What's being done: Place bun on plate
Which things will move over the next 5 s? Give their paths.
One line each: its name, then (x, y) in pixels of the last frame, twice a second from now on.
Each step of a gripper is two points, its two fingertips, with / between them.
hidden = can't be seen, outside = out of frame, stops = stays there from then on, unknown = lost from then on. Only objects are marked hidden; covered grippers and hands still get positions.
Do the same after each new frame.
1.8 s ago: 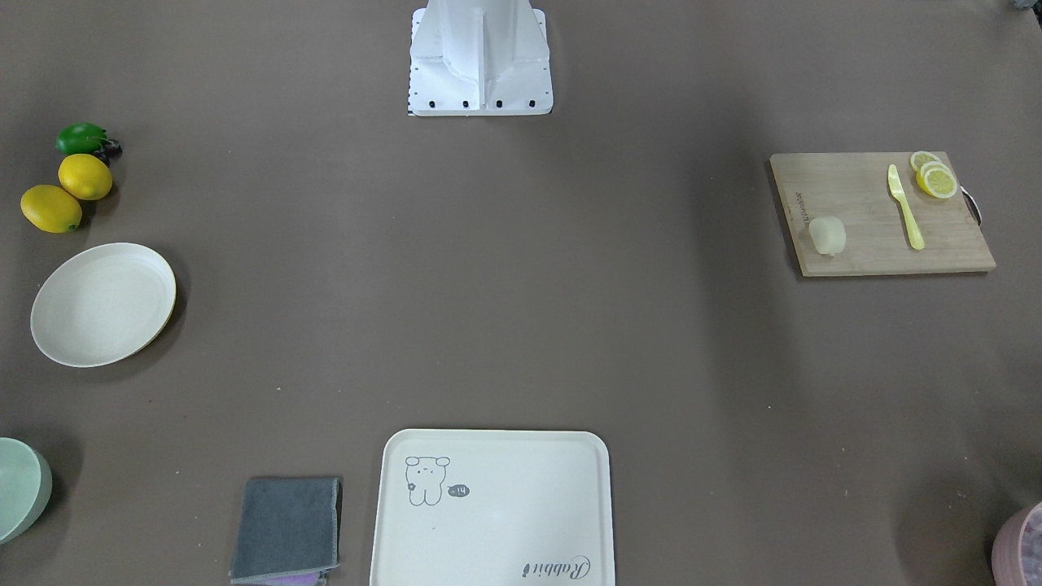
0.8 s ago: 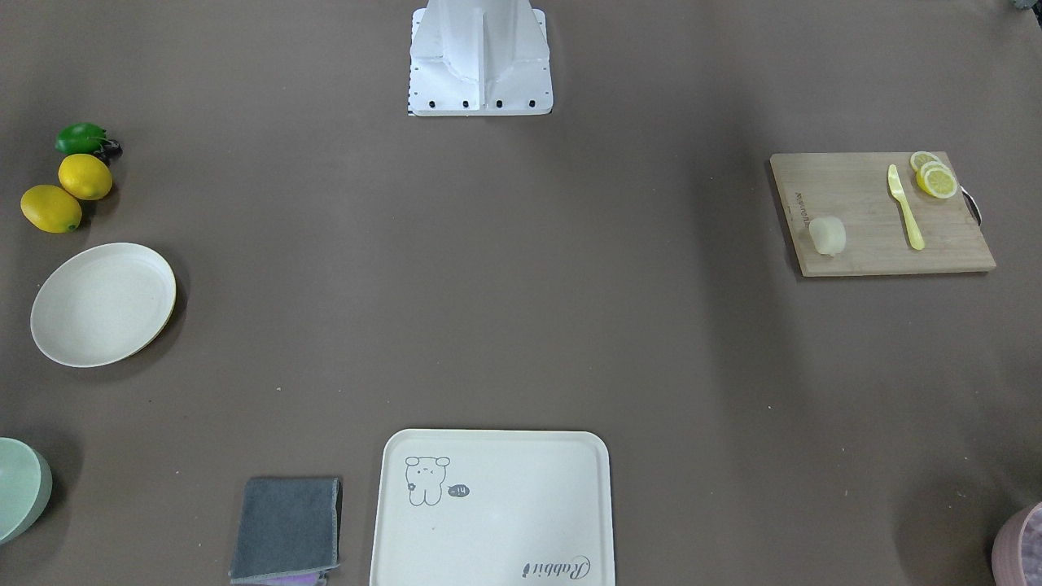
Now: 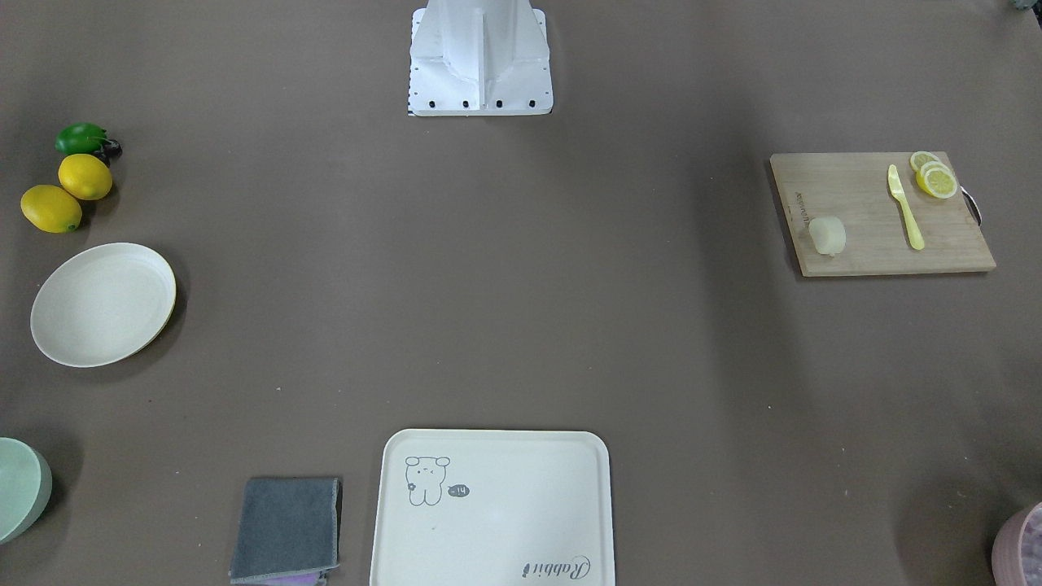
robot's right gripper: outside outside outside outside outside outside outside (0, 317)/outside (30, 316)/outside (61, 295)/(3, 311) (68, 290)/(15, 303)

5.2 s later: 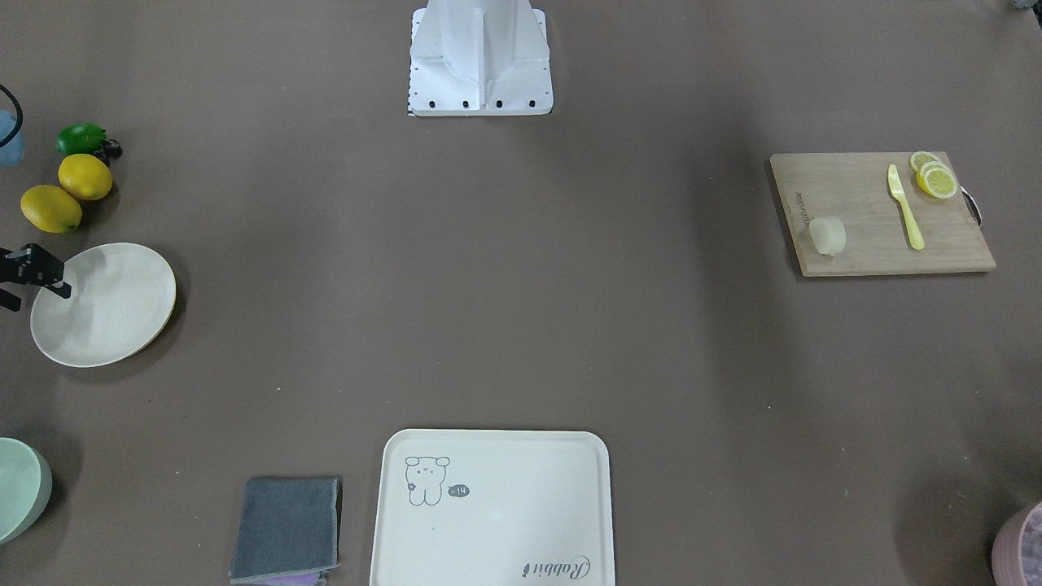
round white plate: (103, 304) (103, 288) (160, 292) (224, 298) (333, 286) (459, 266) (490, 260) stops
robot's left gripper: outside outside outside outside outside outside (1020, 242)/(967, 237) (944, 240)/(893, 236) (894, 239)/(844, 237) (871, 228)/(822, 227) (856, 228)/(815, 227)
robot's right gripper: (62, 292)/(26, 302) (45, 299)/(39, 300) (6, 298)/(3, 299) (95, 310)/(92, 310) (339, 288)/(336, 289) (418, 267)/(415, 268) (433, 258)/(430, 259) (441, 255)/(425, 258) (428, 255)/(374, 265) (385, 275)/(328, 284) (358, 285)/(300, 294)

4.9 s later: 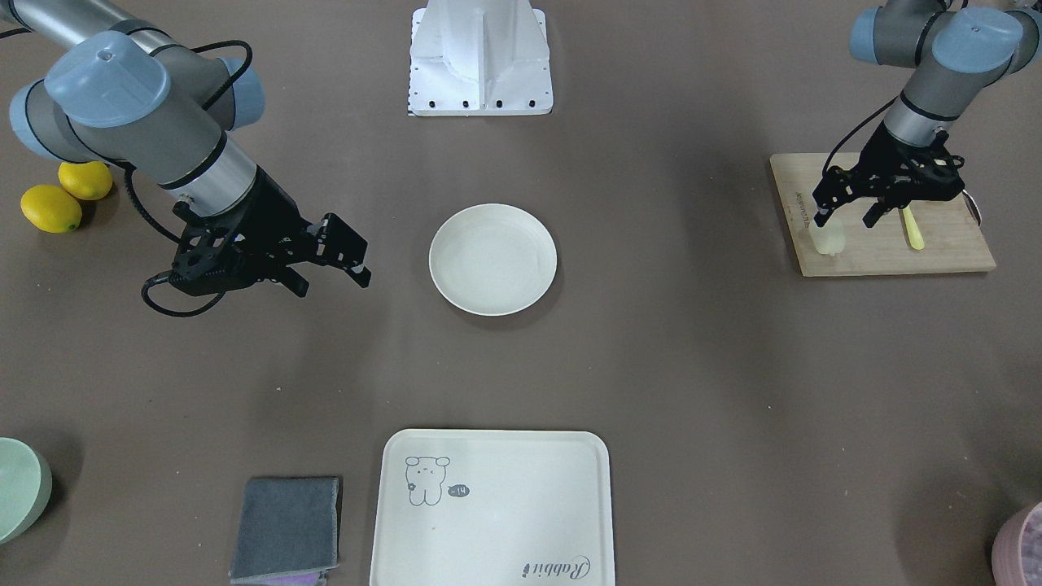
small pale bun: (827, 236) (827, 236) (826, 236) (816, 236) (726, 237) (605, 238) (554, 248) (522, 260) (491, 272) stops
robot's left gripper: (859, 227)/(816, 226) (848, 237)/(809, 236) (833, 241)/(820, 240) (821, 237)/(814, 236) (770, 259)/(760, 259) (617, 244)/(606, 245) (513, 254)/(503, 255) (492, 275)/(477, 275) (499, 261)/(464, 262) (610, 249)/(547, 248) (951, 305)/(868, 305)
robot's right gripper: (360, 285)/(302, 294) (351, 288)/(293, 296) (349, 289)/(290, 297) (344, 288)/(286, 296) (338, 287)/(280, 295) (322, 287)/(265, 293) (252, 306)/(192, 310) (199, 316)/(134, 317) (155, 315)/(88, 317) (21, 294)/outside outside

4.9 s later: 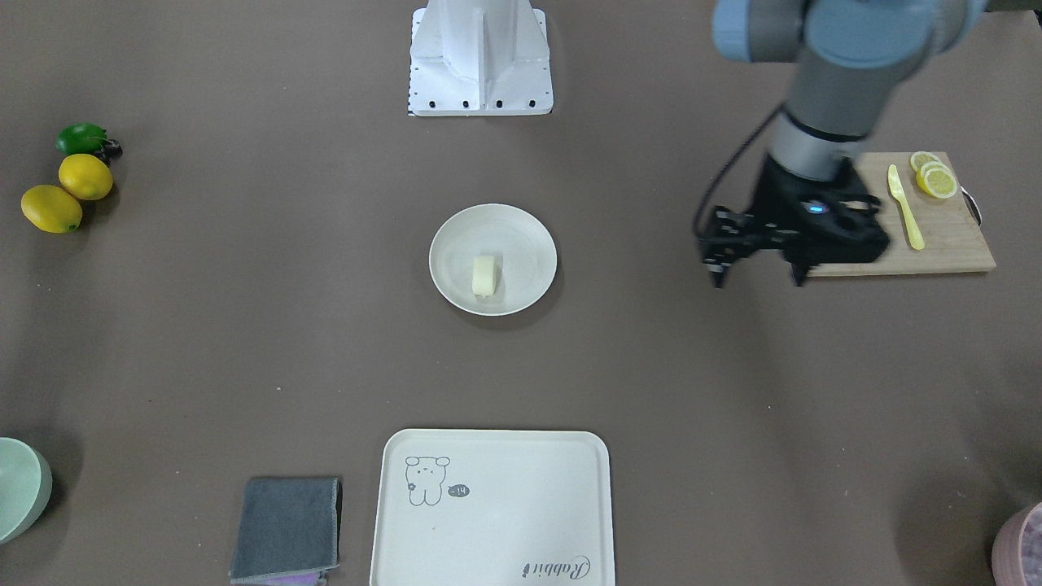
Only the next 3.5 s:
robot's left gripper: (895, 299)/(816, 299) outside outside outside outside outside outside outside

